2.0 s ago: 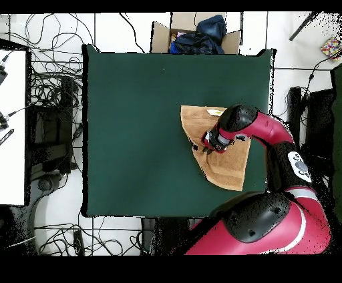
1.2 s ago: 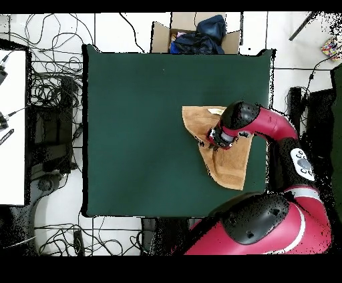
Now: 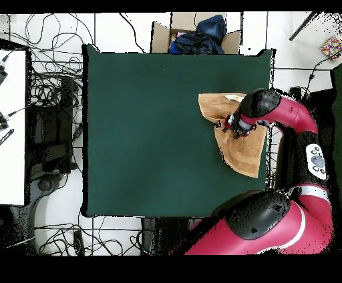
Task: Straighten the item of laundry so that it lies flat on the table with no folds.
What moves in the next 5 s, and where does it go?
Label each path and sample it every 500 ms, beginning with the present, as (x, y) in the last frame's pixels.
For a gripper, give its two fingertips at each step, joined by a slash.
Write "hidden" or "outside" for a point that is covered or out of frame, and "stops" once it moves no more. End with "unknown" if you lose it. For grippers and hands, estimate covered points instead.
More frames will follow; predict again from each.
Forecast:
gripper: (224, 132)/(231, 136) (229, 133)/(238, 138) (231, 122)/(241, 126) (218, 107)/(228, 110) (204, 121)/(214, 123) (210, 131)/(219, 133) (203, 135)/(212, 137) (199, 133)/(207, 137) (201, 130)/(210, 133) (206, 130)/(214, 133) (207, 136)/(215, 139)

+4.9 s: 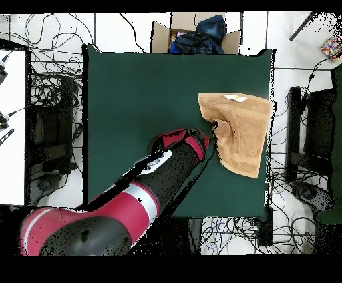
gripper: (207, 135)/(215, 138) (206, 138)/(213, 141) (205, 138)/(213, 140) (205, 137)/(213, 139) (205, 138)/(212, 139) (207, 138)/(214, 139) (214, 142)/(221, 142) (222, 144)/(229, 145) (226, 143)/(233, 144) (231, 142)/(231, 142) (225, 142)/(225, 142)

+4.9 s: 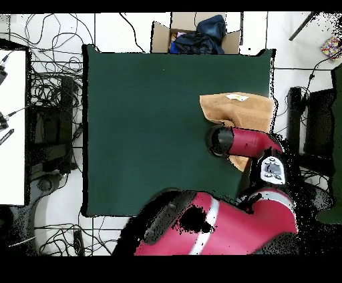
tan towel: (242, 128) (241, 128) (231, 129) (213, 132) (195, 136) (178, 140) (162, 141) (150, 141) (141, 141) stops
gripper: (227, 142)/(227, 142) (216, 141)/(216, 141) (198, 137)/(198, 137) (180, 136)/(180, 136) (161, 145)/(161, 145) (147, 147)/(147, 147) (127, 144)/(127, 144) (110, 141)/(110, 141) (112, 138)/(119, 139) (118, 133)/(126, 133) (132, 141)/(141, 141)

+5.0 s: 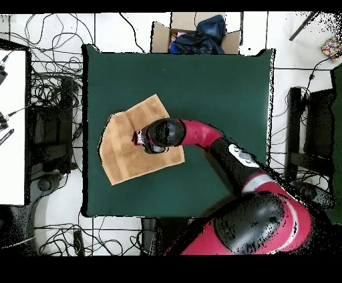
tan towel: (141, 141) (142, 143) (148, 140) (168, 139) (184, 138) (188, 138) stops
gripper: (132, 141)/(141, 141) (137, 146)/(146, 145) (142, 141)/(151, 143) (171, 138)/(179, 141) (190, 140)/(198, 144) (192, 135)/(200, 141) (185, 123)/(192, 129) (168, 124)/(176, 130) (156, 138)/(164, 143) (153, 148)/(161, 153) (151, 160)/(159, 164)

